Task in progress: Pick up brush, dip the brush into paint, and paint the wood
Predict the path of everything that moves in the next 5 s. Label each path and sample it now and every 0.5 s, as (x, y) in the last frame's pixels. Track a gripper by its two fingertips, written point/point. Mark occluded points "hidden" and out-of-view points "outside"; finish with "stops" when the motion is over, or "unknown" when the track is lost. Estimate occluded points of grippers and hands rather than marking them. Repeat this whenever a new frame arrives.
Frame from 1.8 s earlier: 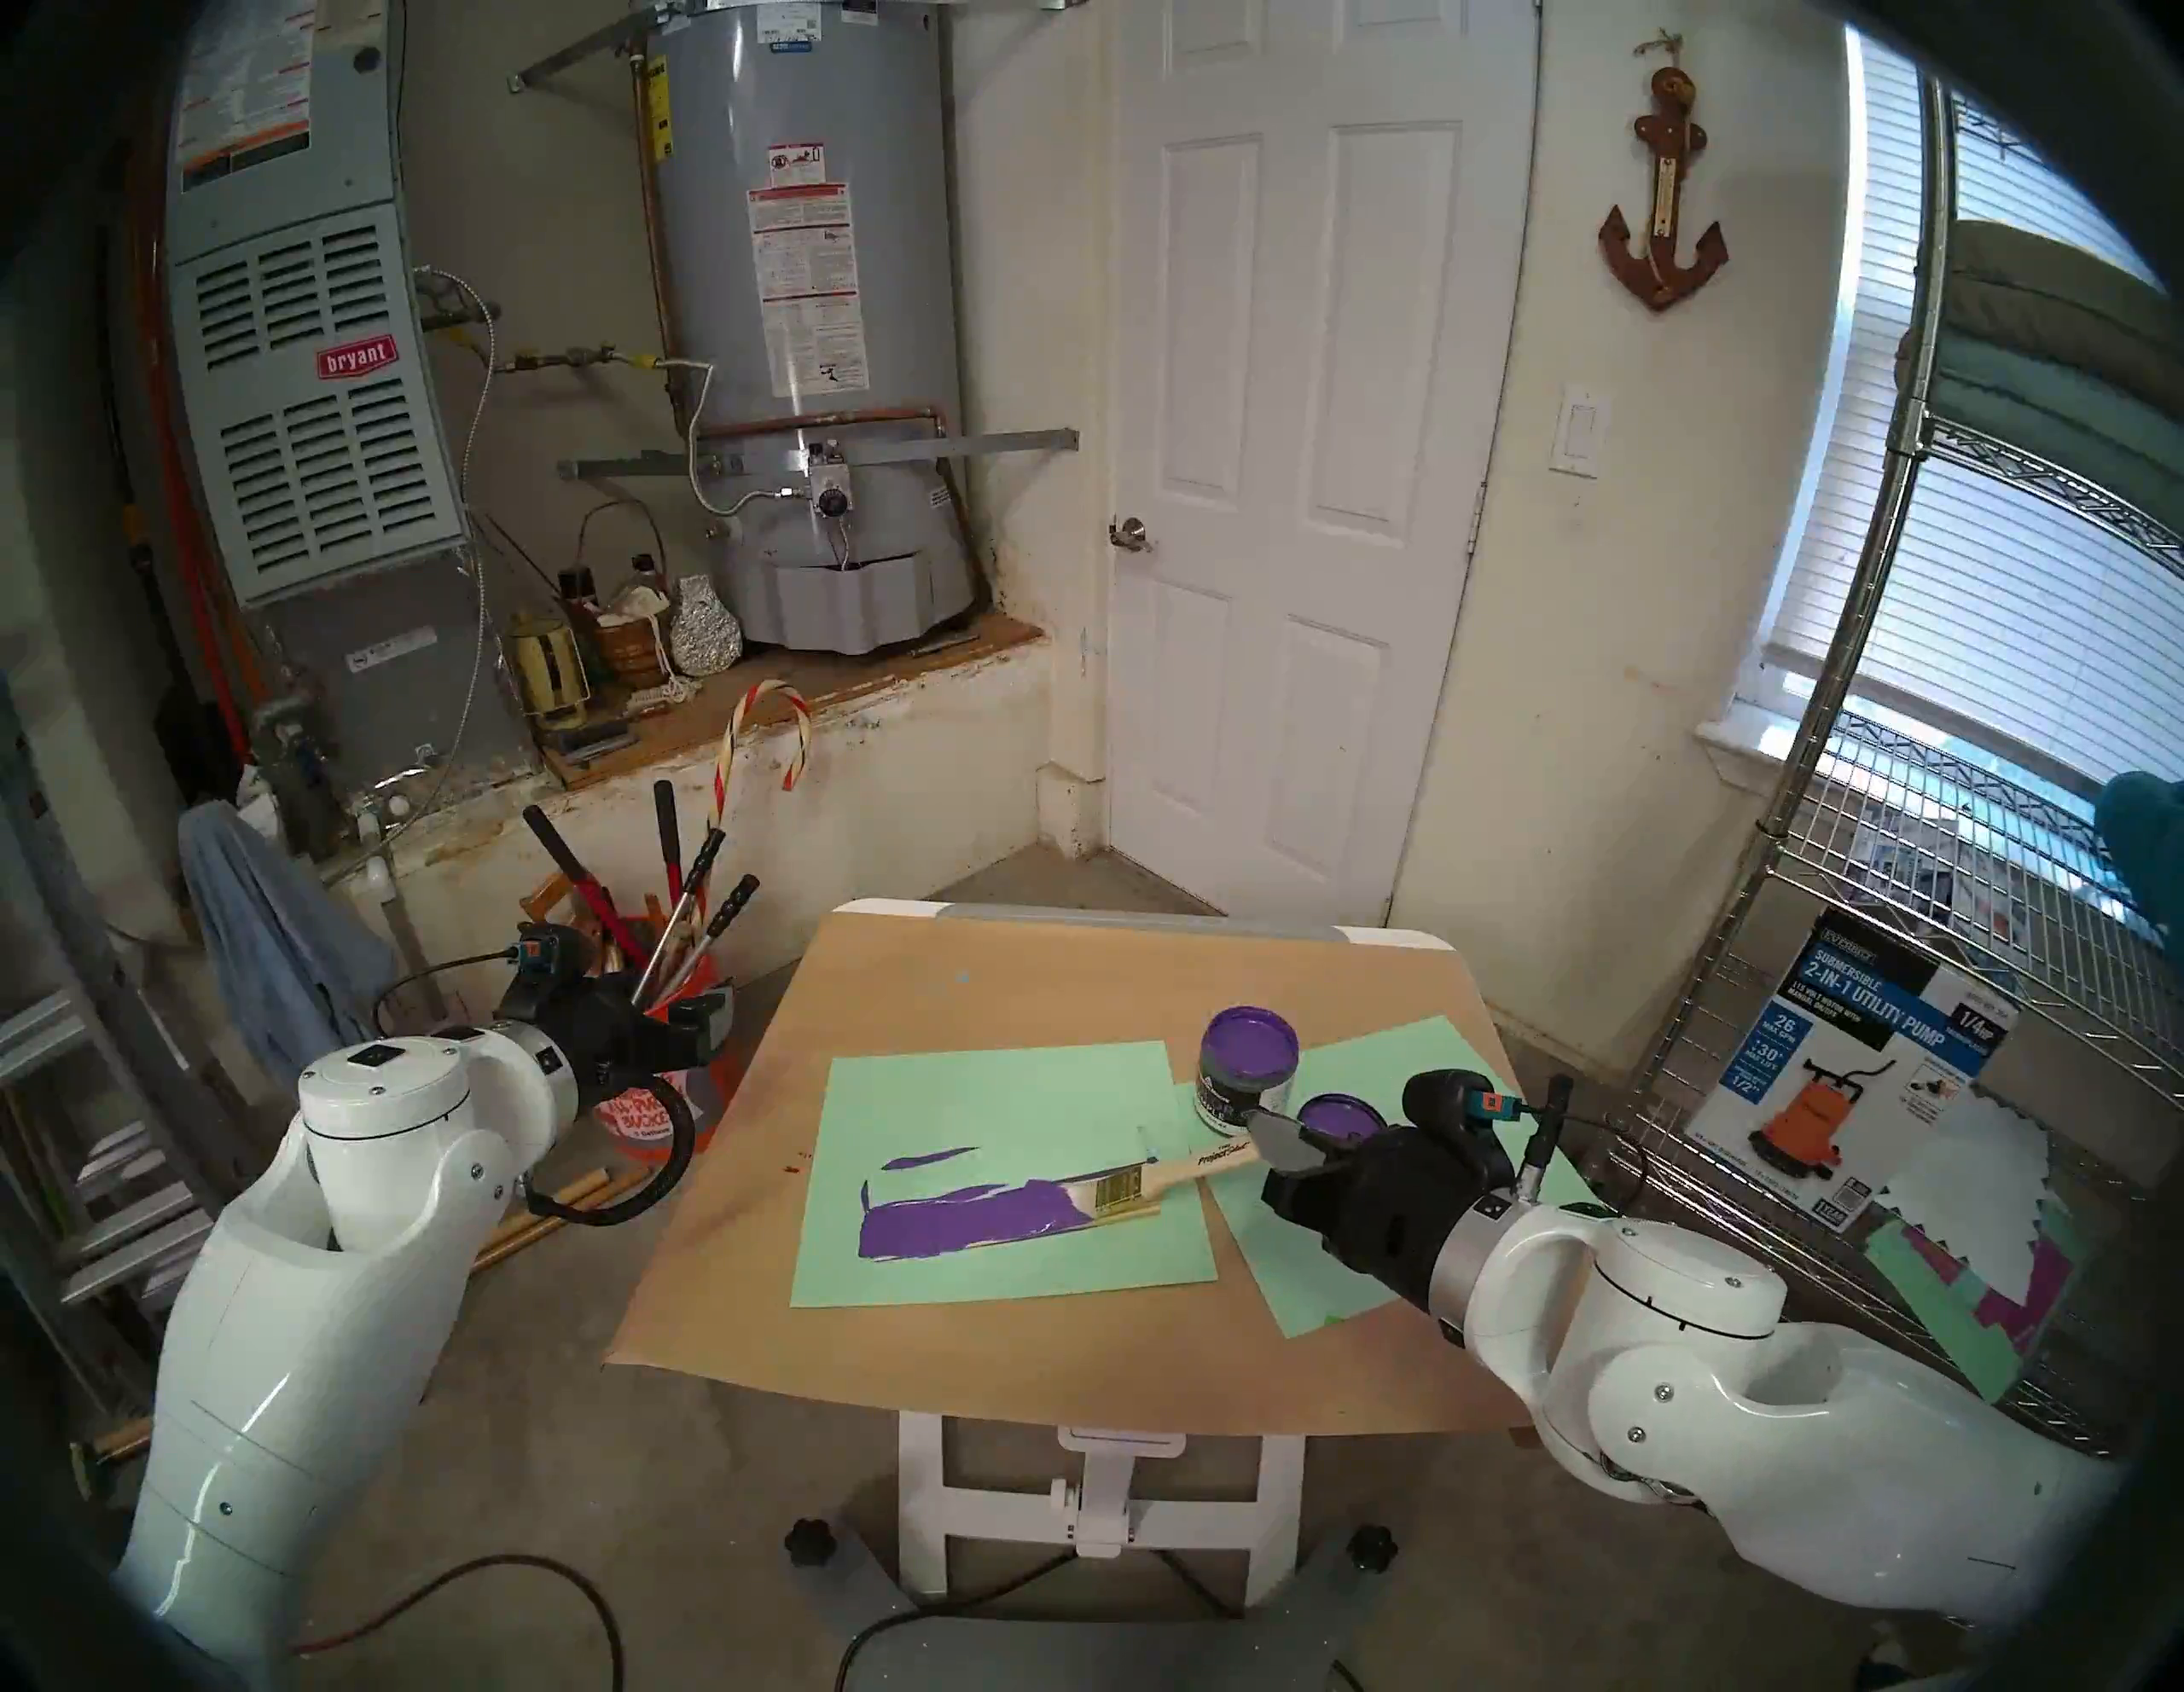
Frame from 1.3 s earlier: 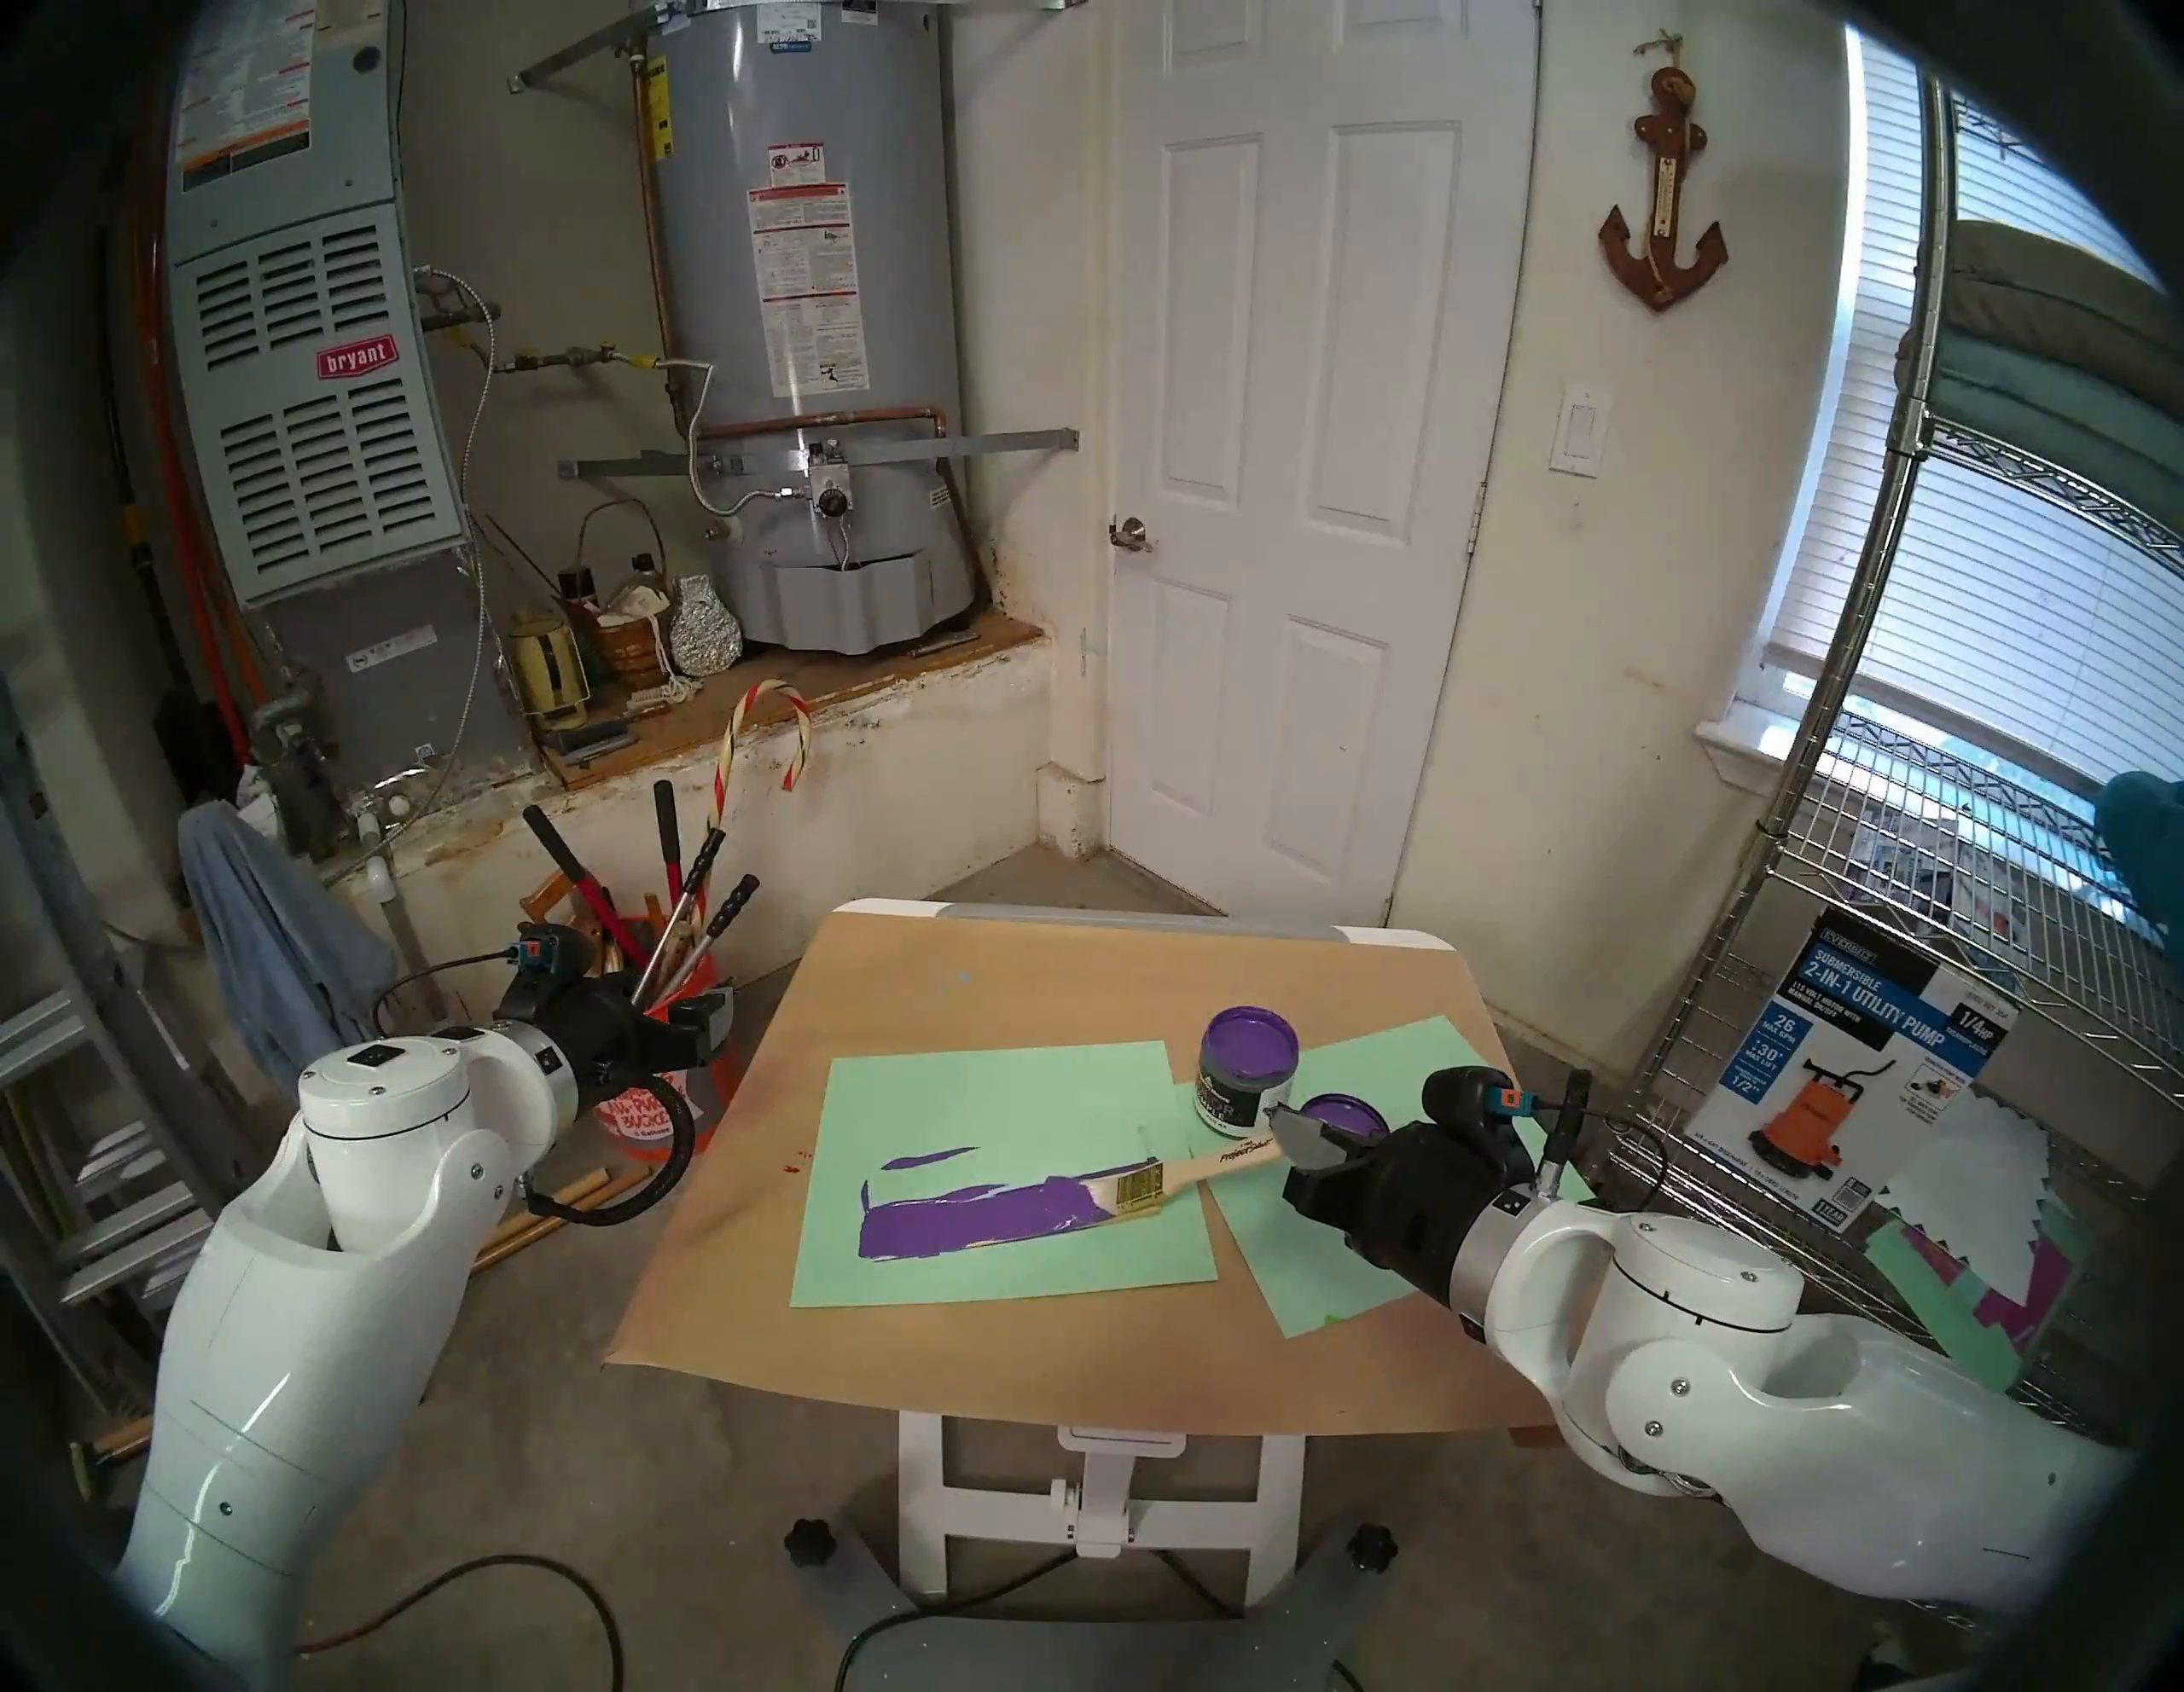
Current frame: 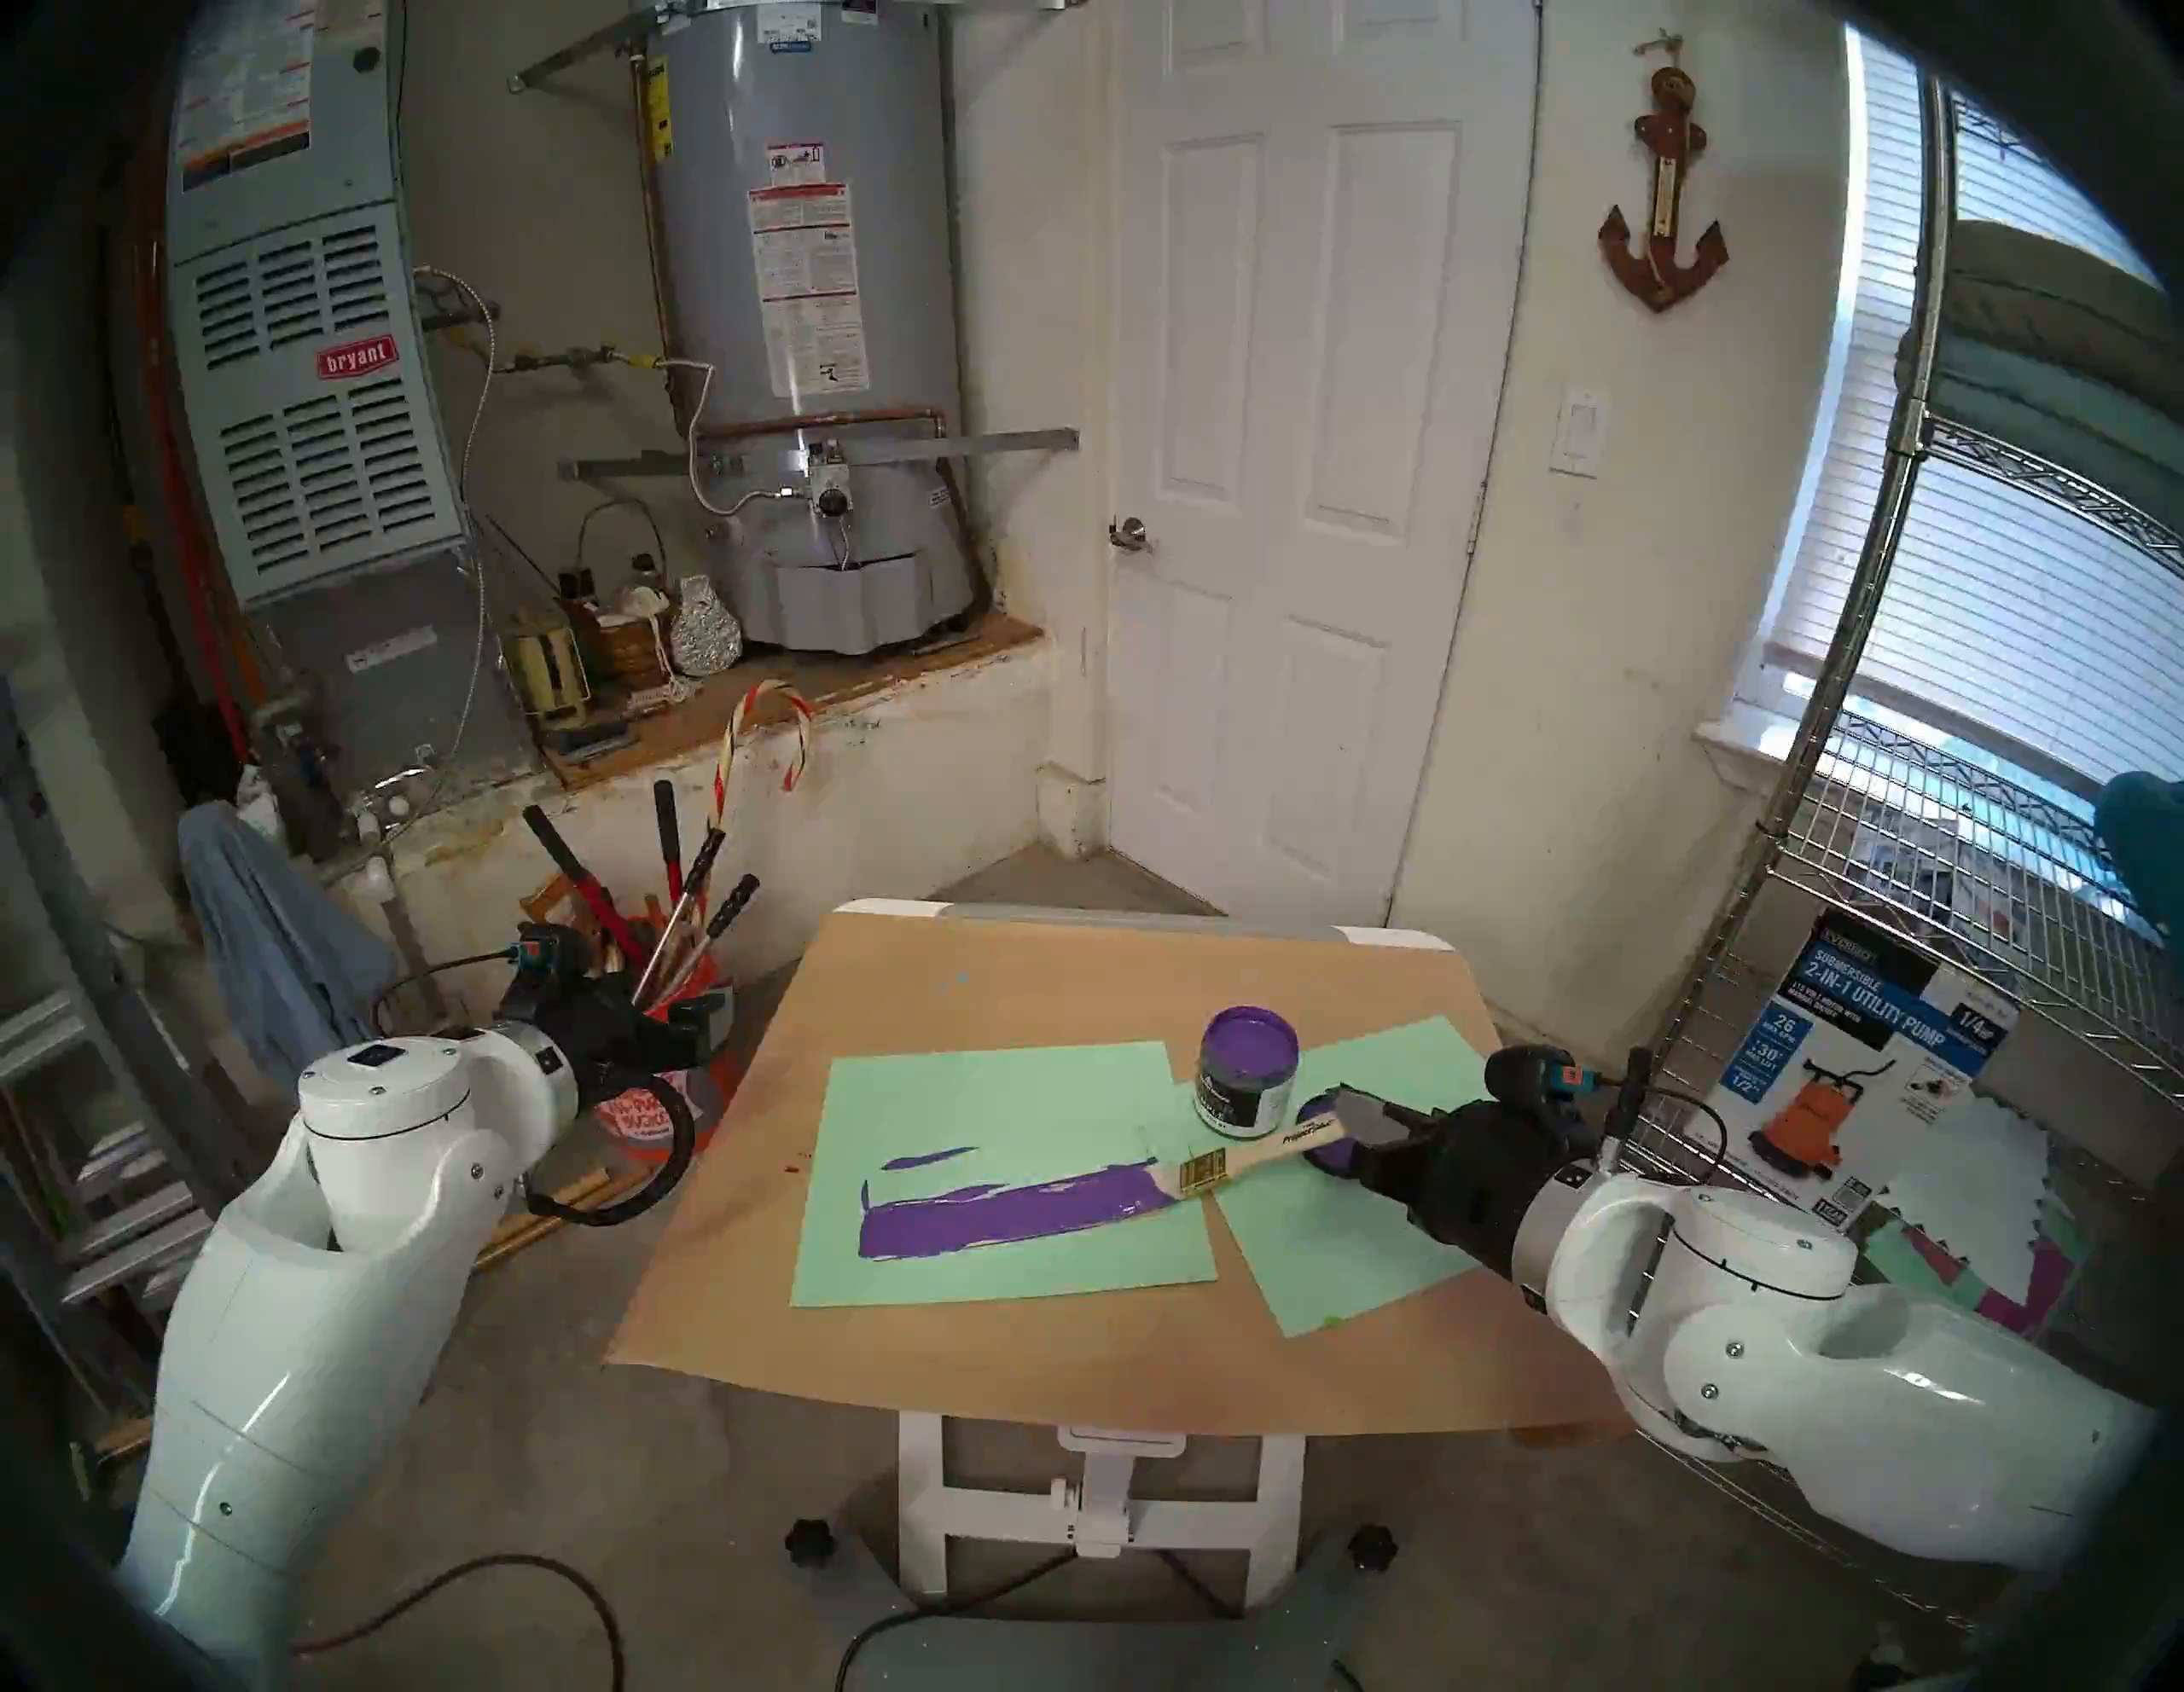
wooden paintbrush: (1246, 1153) (1257, 1149) (1269, 1145) (1254, 1121) (1188, 1106) (1098, 1156) (1013, 1192) (970, 1177) (955, 1160) (962, 1170) (969, 1181)
robot's right gripper: (1340, 1094)/(1337, 1094) (1351, 1089)/(1348, 1089) (1355, 1077)/(1352, 1076) (1359, 1052)/(1356, 1051) (1305, 1019)/(1302, 1017) (1203, 1075)/(1200, 1073) (1110, 1126)/(1108, 1125) (1070, 1098)/(1067, 1097) (1060, 1086)/(1057, 1084) (1074, 1084)/(1070, 1083) (1073, 1100)/(1070, 1099)

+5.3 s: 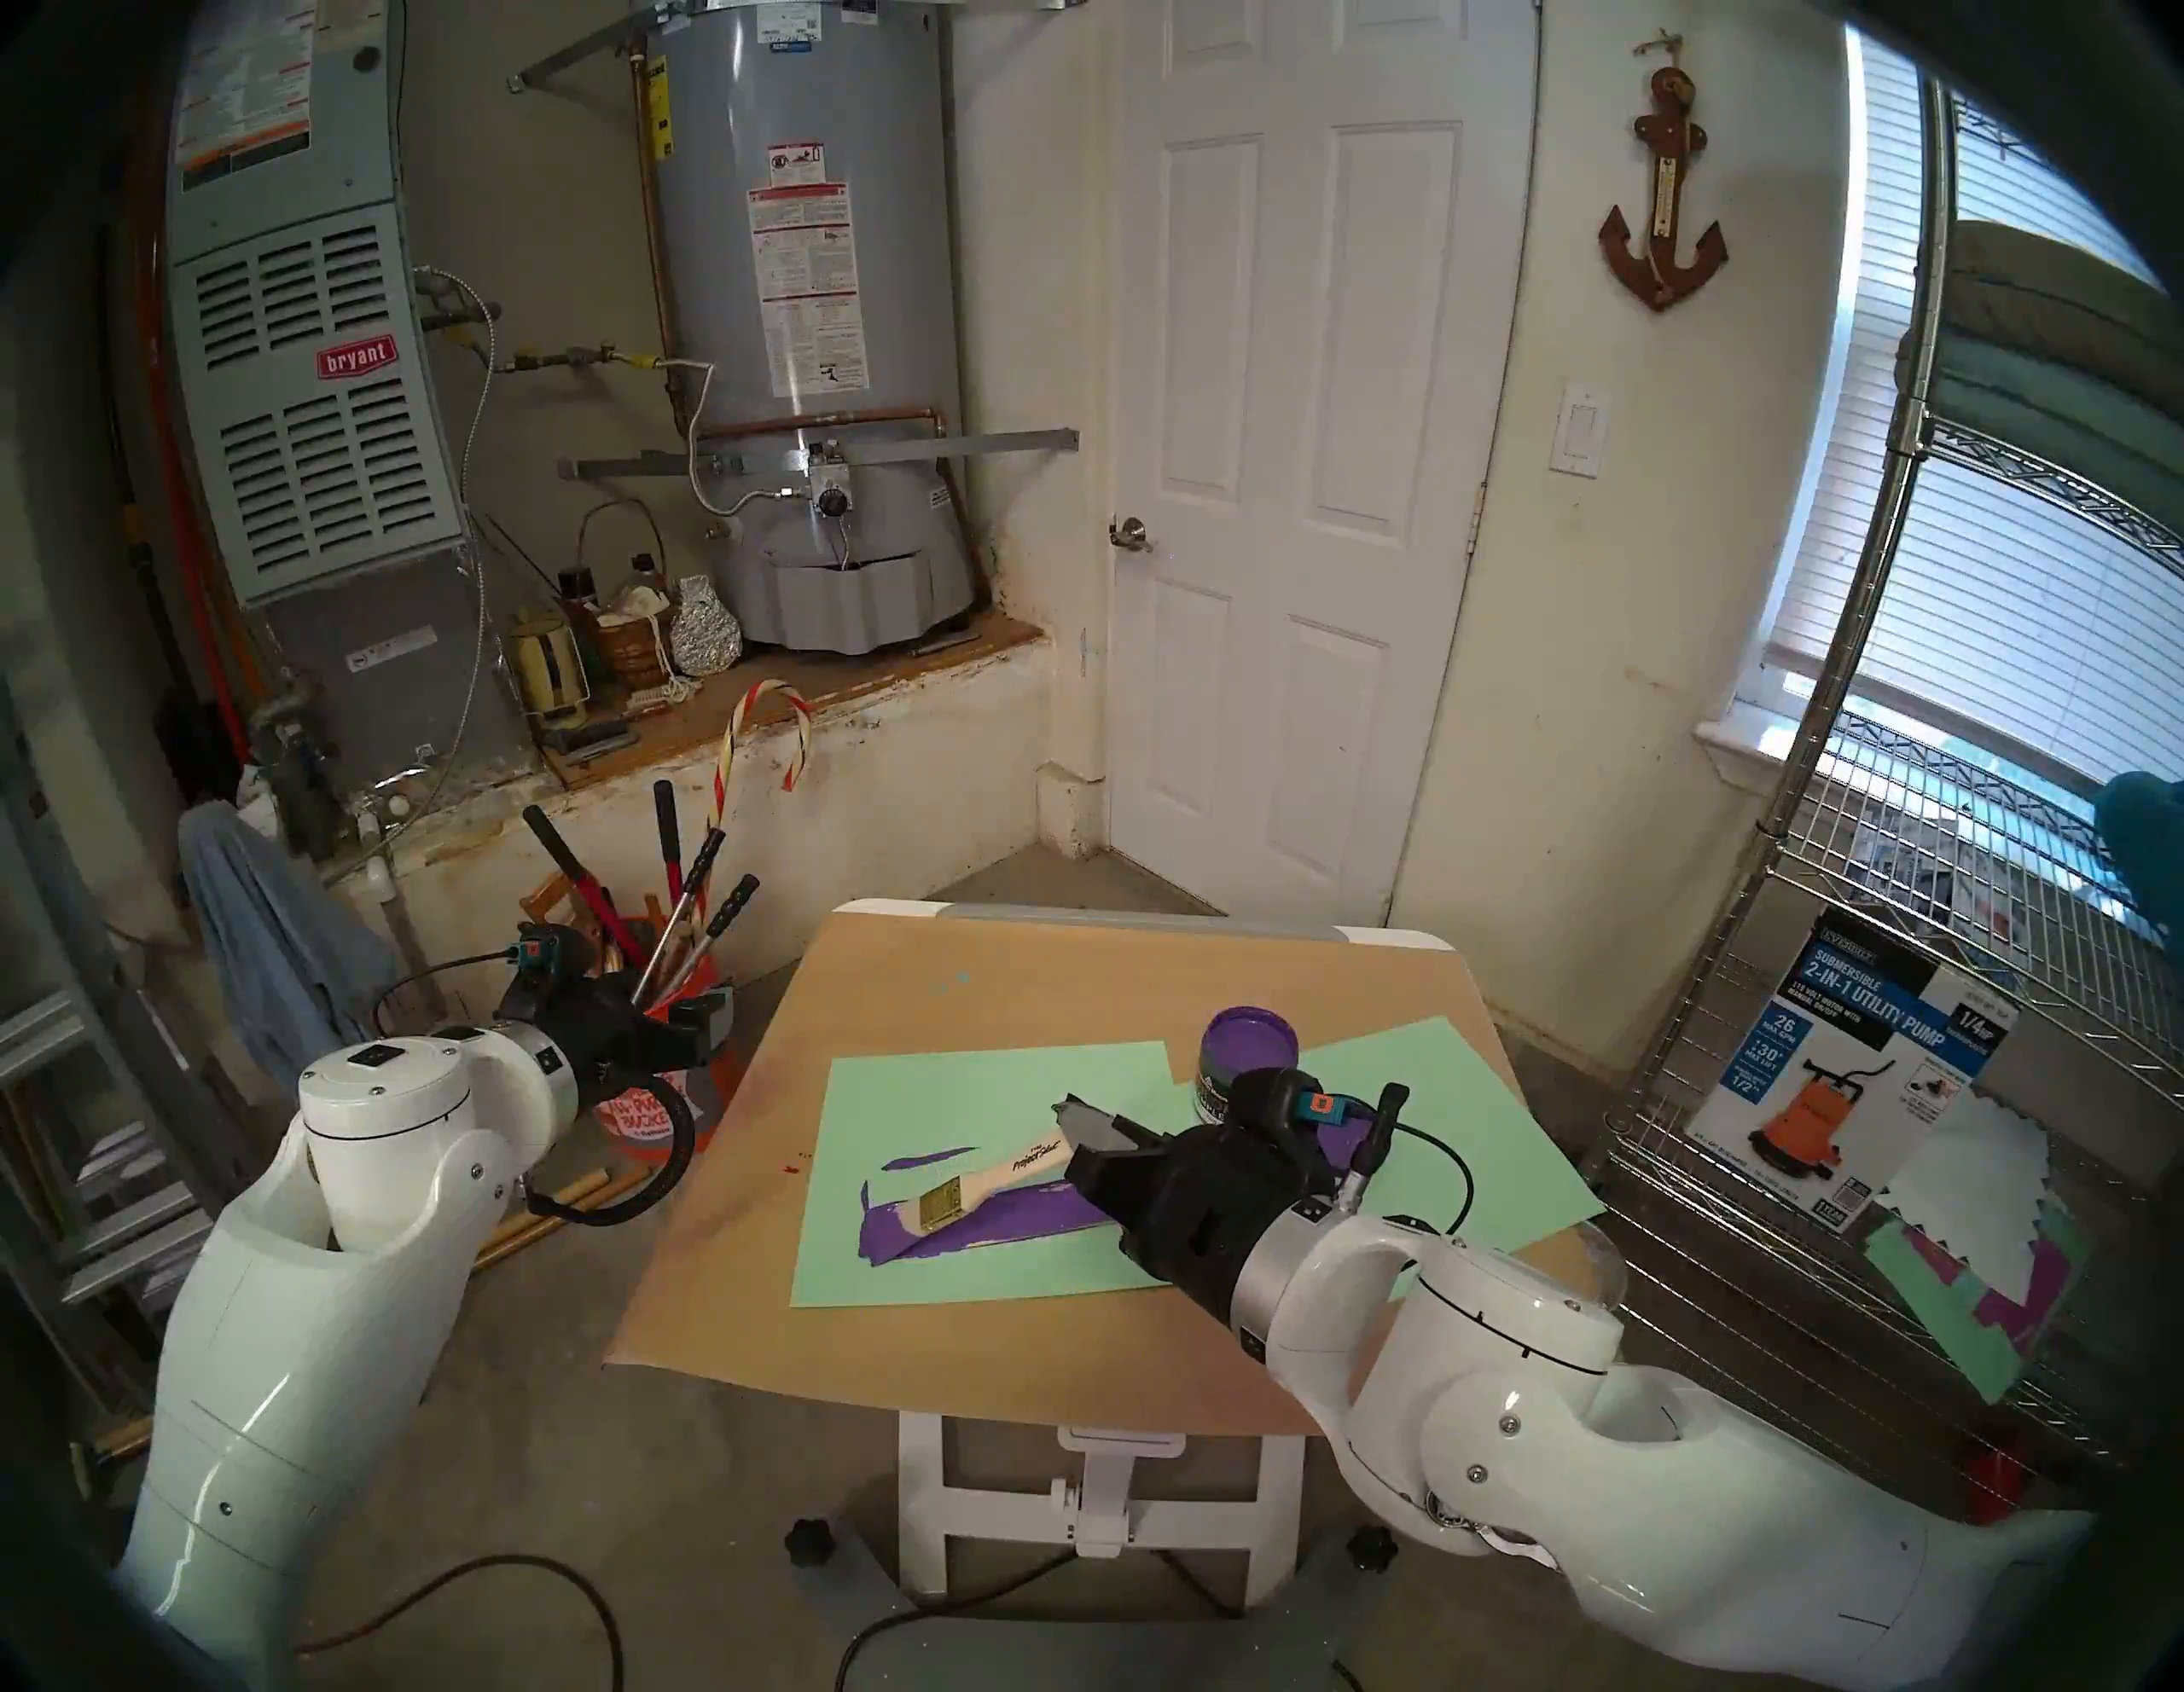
wooden paintbrush: (973, 1187) (975, 1193) (1006, 1191) (1036, 1192) (1061, 1184) (1088, 1180) (1113, 1176) (1137, 1169) (1163, 1163) (1193, 1160) (1220, 1158)
robot's right gripper: (1067, 1111)/(1063, 1110) (1070, 1119)/(1066, 1118) (1109, 1117)/(1106, 1116) (1134, 1121)/(1131, 1120) (1161, 1110)/(1158, 1109) (1188, 1111)/(1185, 1111) (1211, 1111)/(1208, 1110) (1231, 1099)/(1228, 1098) (1258, 1094)/(1255, 1094) (1285, 1096)/(1282, 1096) (1312, 1092)/(1309, 1092)

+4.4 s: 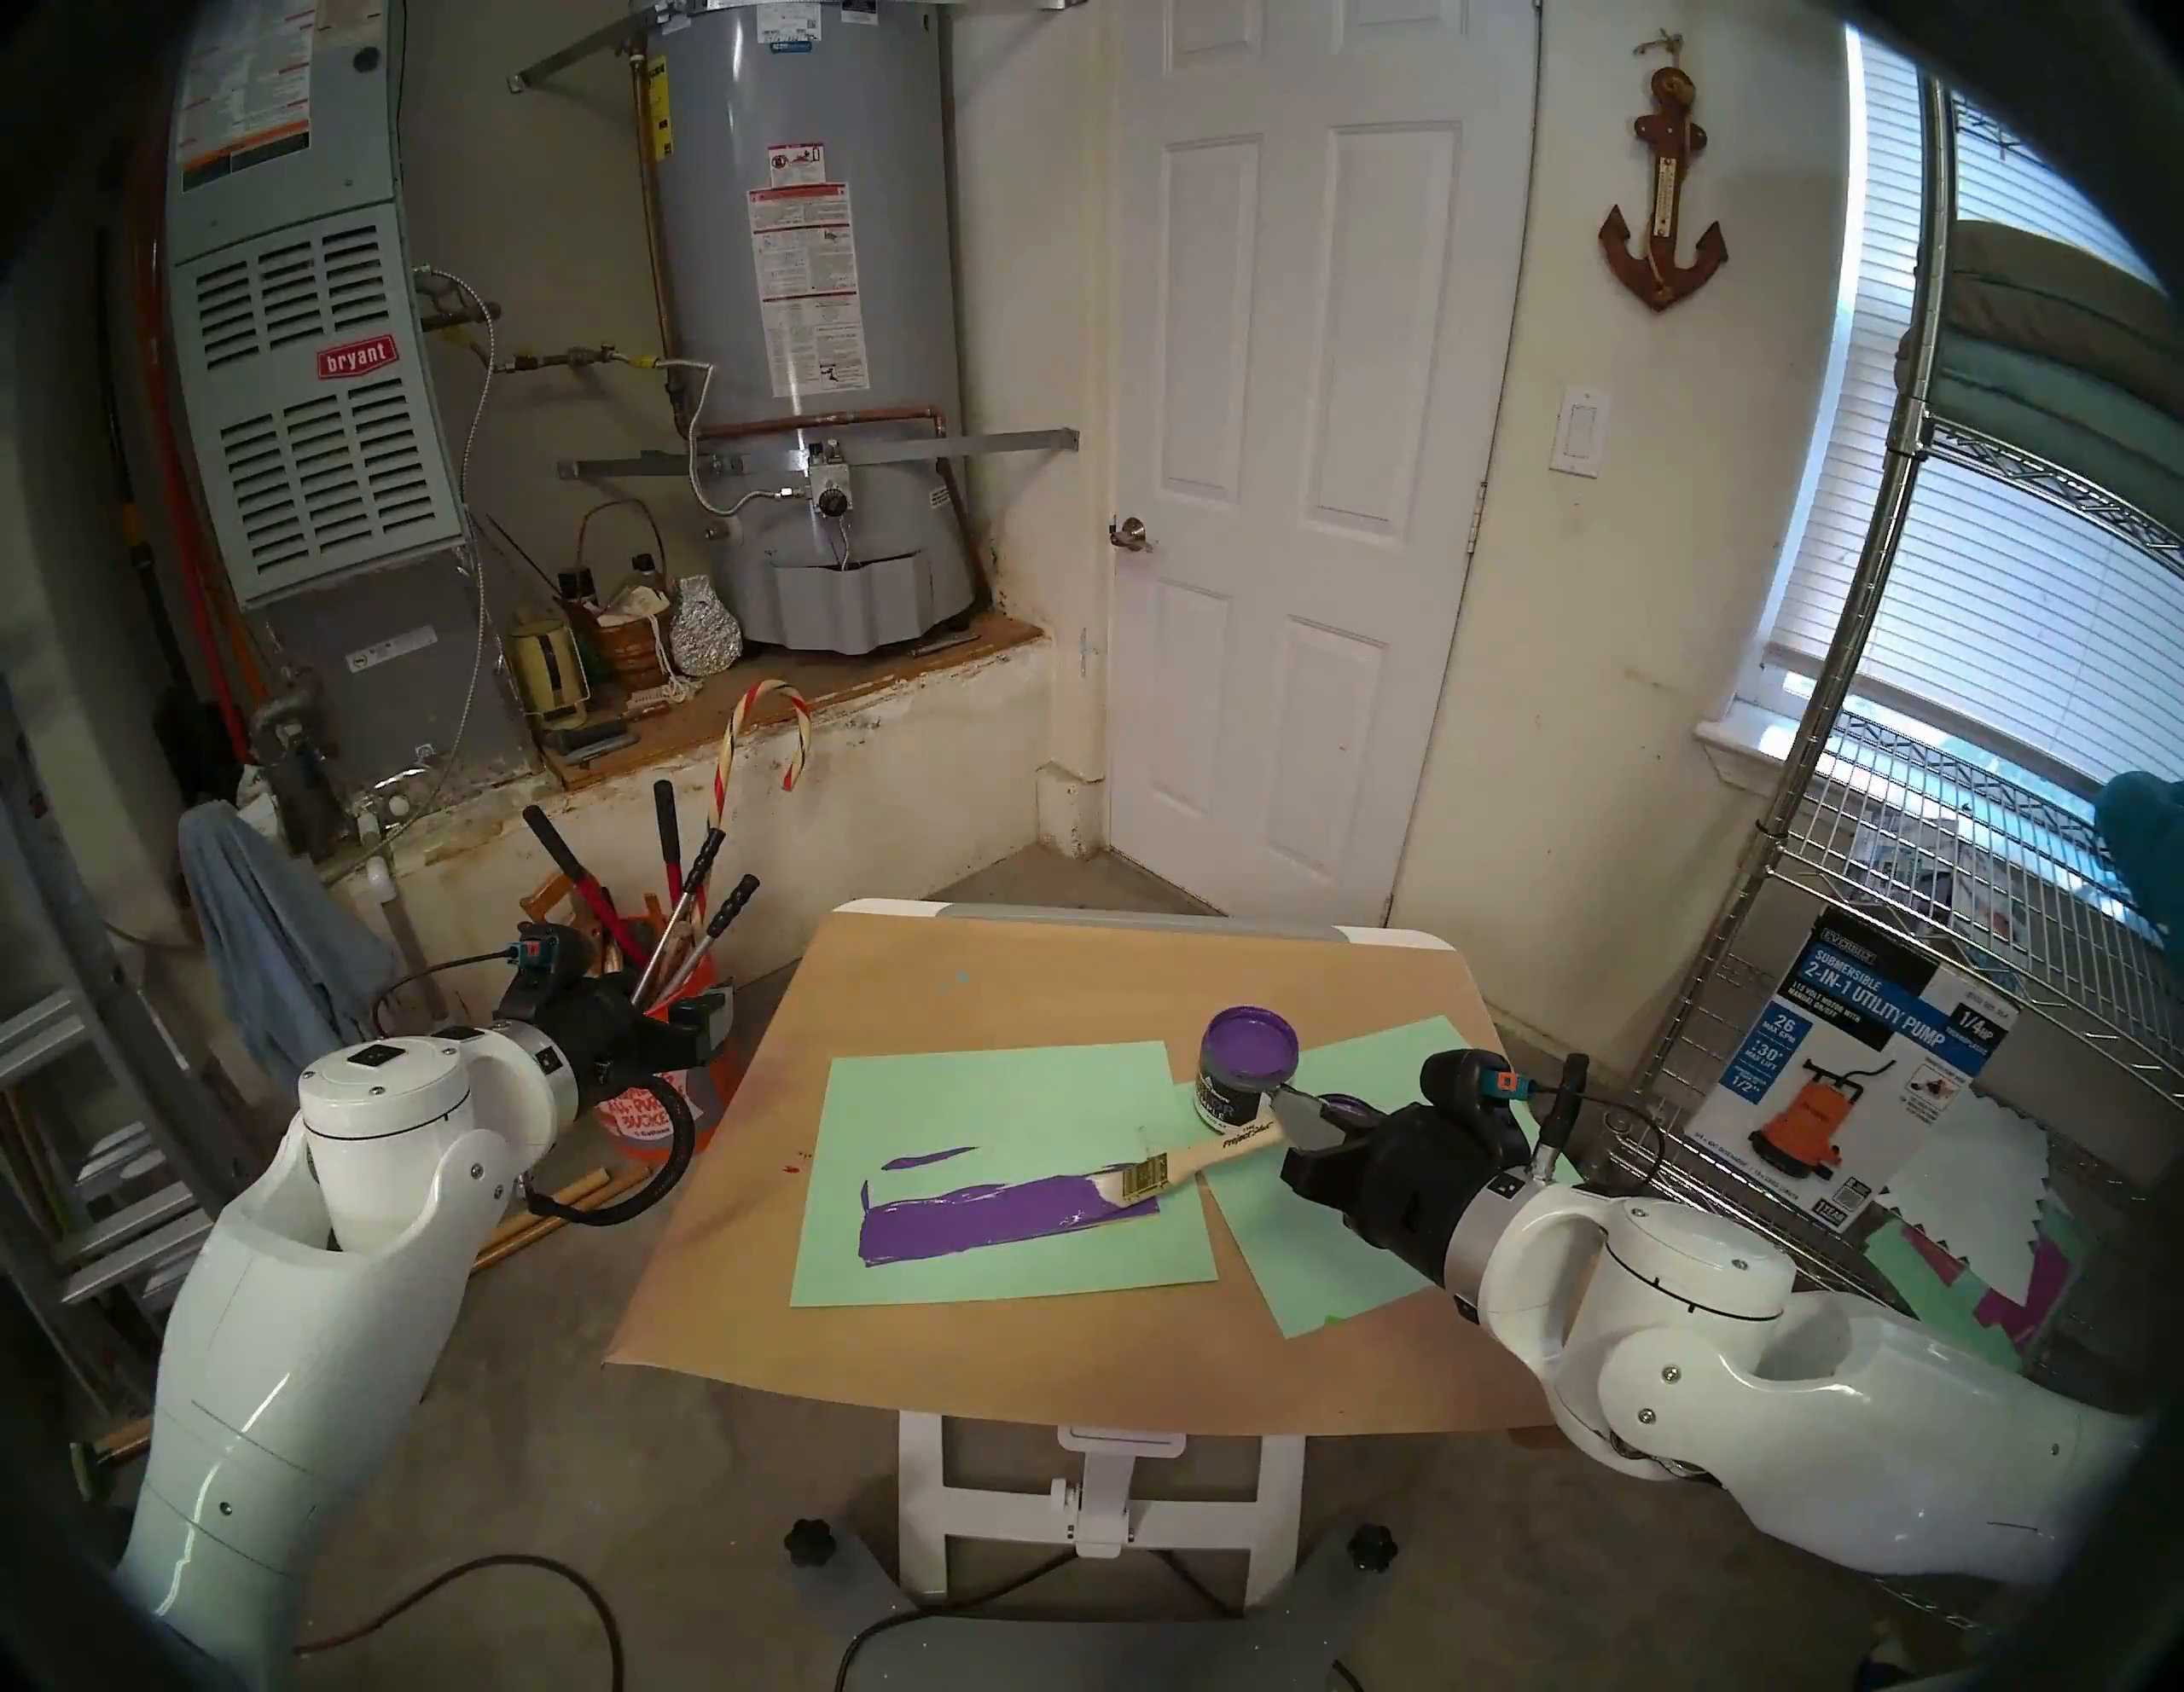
wooden paintbrush: (1187, 1160) (1215, 1160) (1240, 1151) (1259, 1140) (1271, 1117) (1328, 1055) (1384, 994) (1447, 952) (1508, 1021) (1519, 1094) (1495, 1111)
robot's right gripper: (1279, 1096)/(1276, 1096) (1308, 1093)/(1305, 1093) (1332, 1088)/(1329, 1088) (1348, 1069)/(1345, 1069) (1335, 1037)/(1332, 1036) (1359, 966)/(1357, 964) (1473, 906)/(1471, 904) (1585, 910)/(1584, 908) (1645, 982)/(1644, 980) (1649, 1069)/(1648, 1067) (1614, 1066)/(1613, 1064)

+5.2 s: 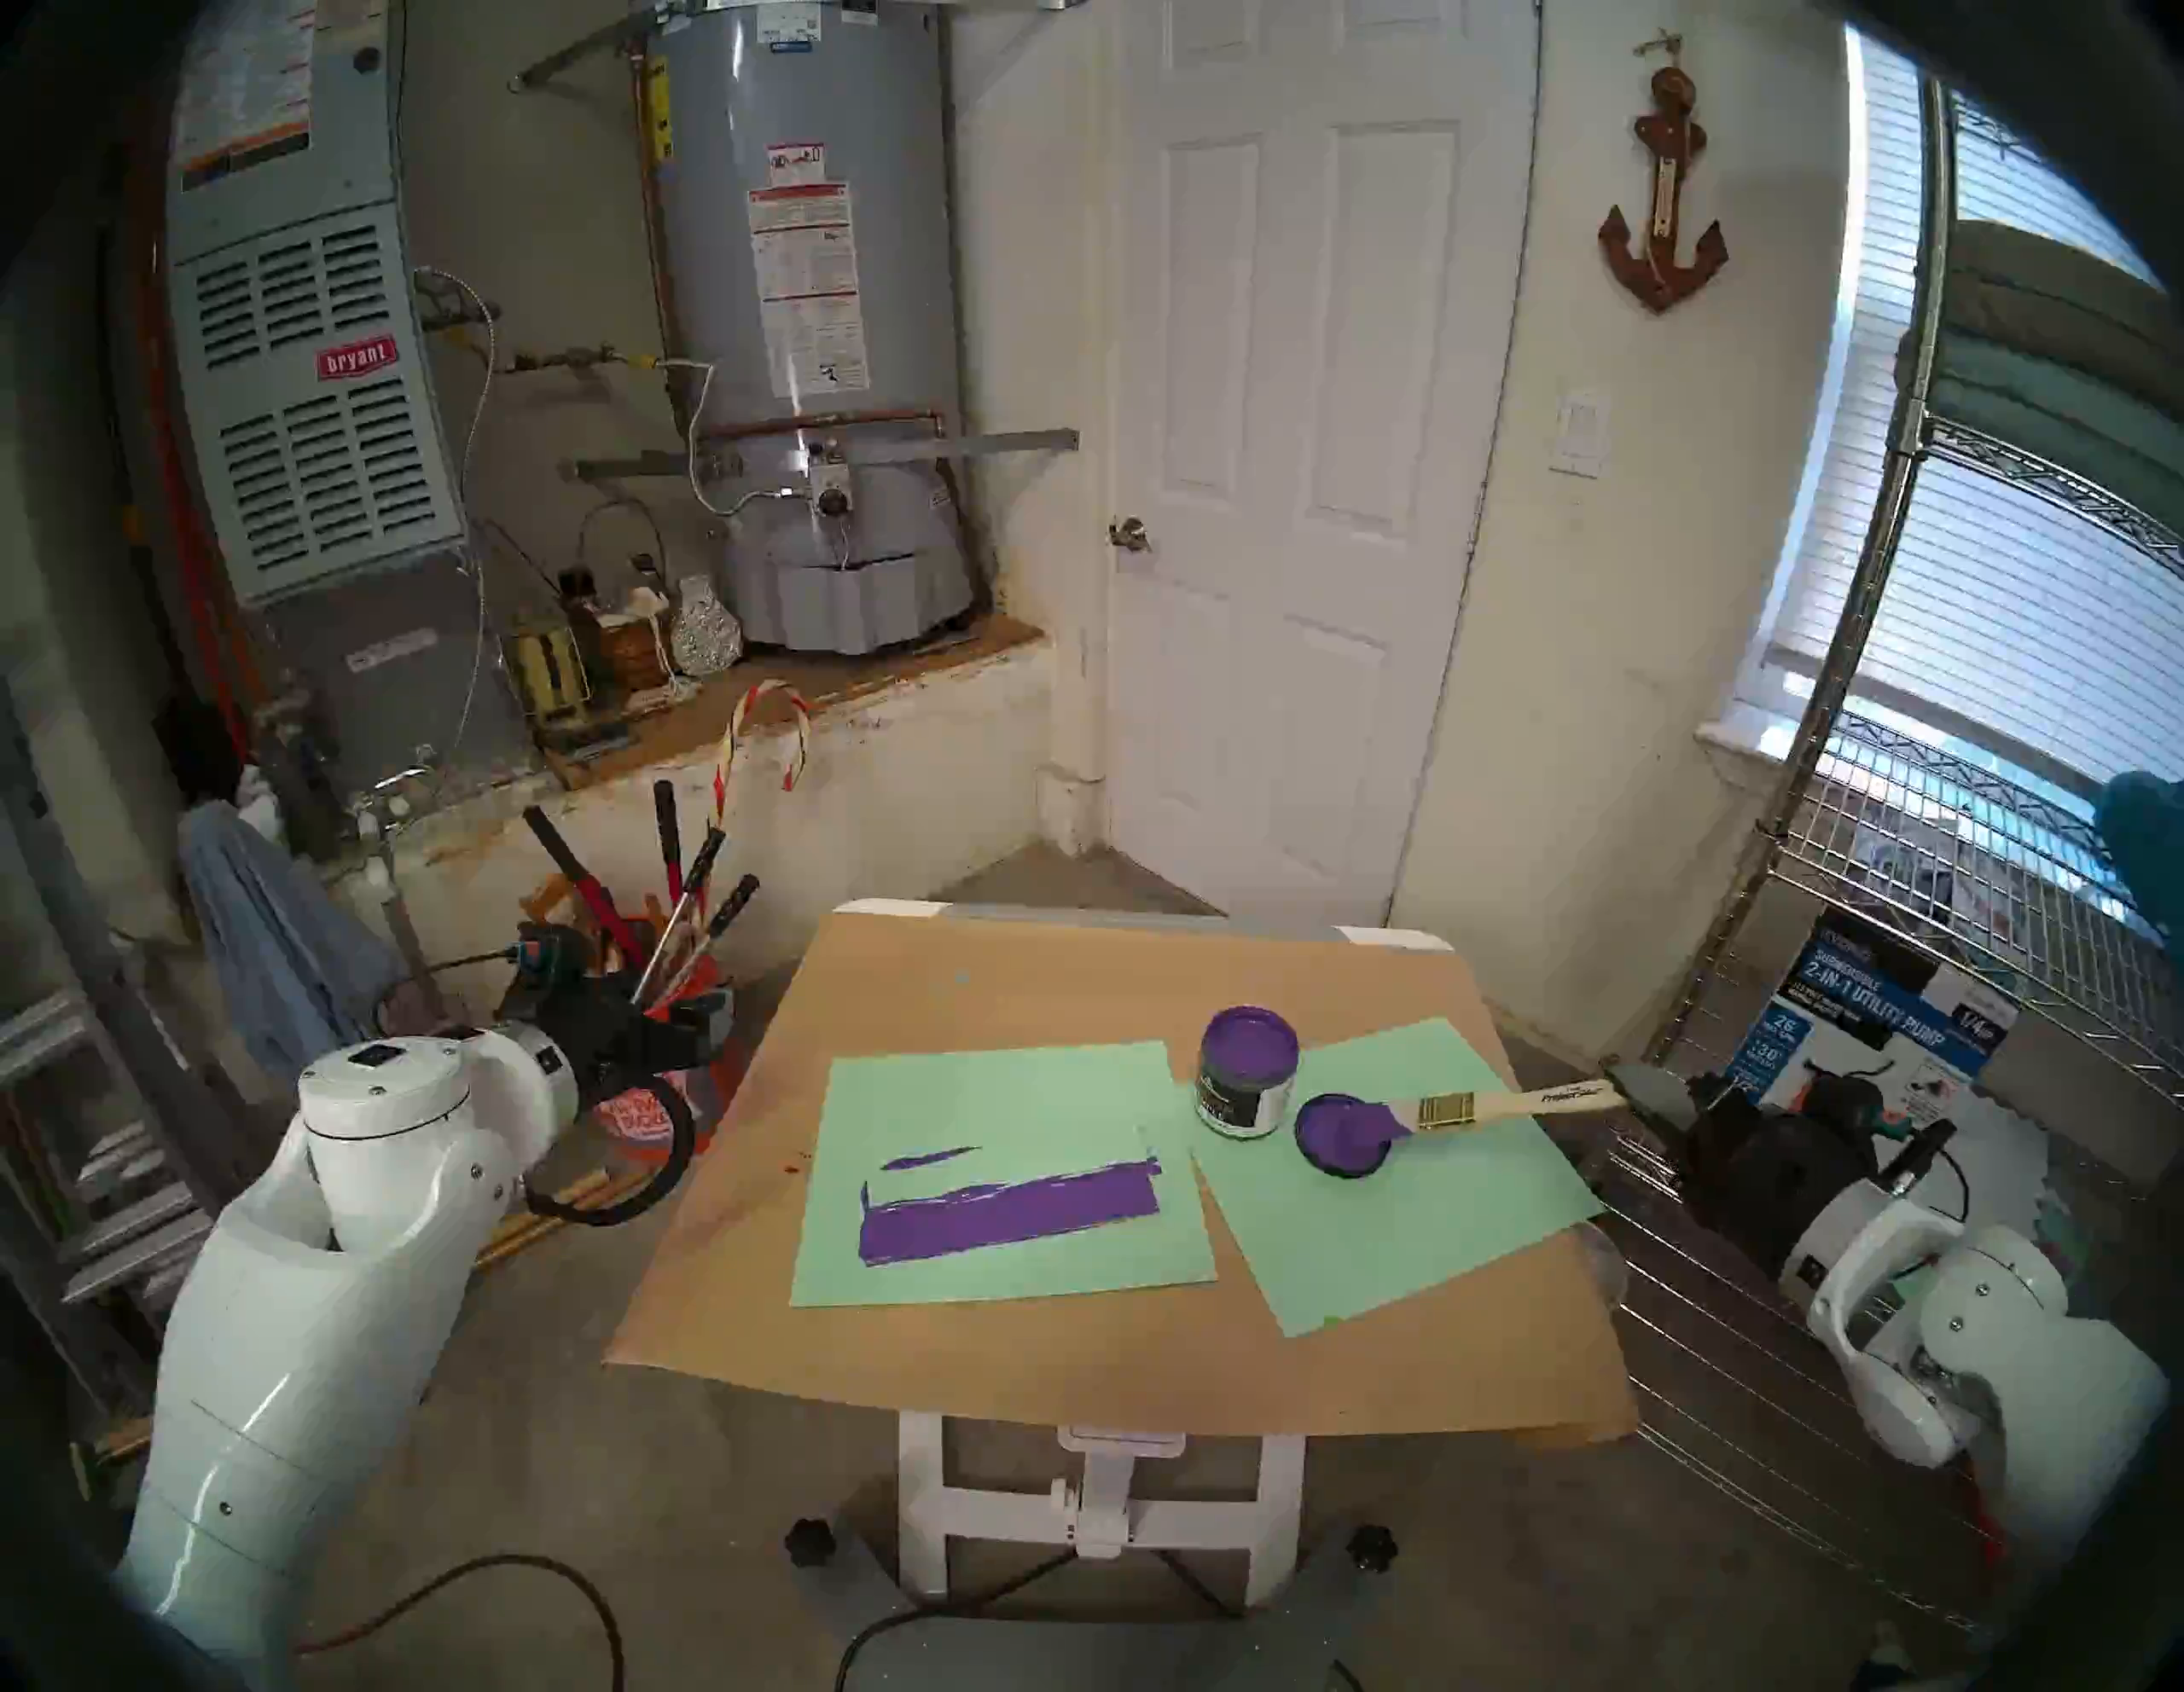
wooden paintbrush: (1481, 1105) (1460, 1105) (1453, 1106) (1446, 1108) (1439, 1110) (1434, 1117) (1433, 1123) (1432, 1127) (1431, 1134) stops
robot's right gripper: (1601, 1066)/(1600, 1063) (1574, 1065)/(1573, 1062) (1562, 1065)/(1560, 1063) (1547, 1066)/(1546, 1064) (1554, 1068)/(1552, 1066) (1545, 1086)/(1543, 1084) (1551, 1102)/(1538, 1089) (1550, 1112)/(1536, 1098) (1548, 1129)/(1532, 1112) (1541, 1150)/(1516, 1125) (1556, 1148)/(1520, 1111)

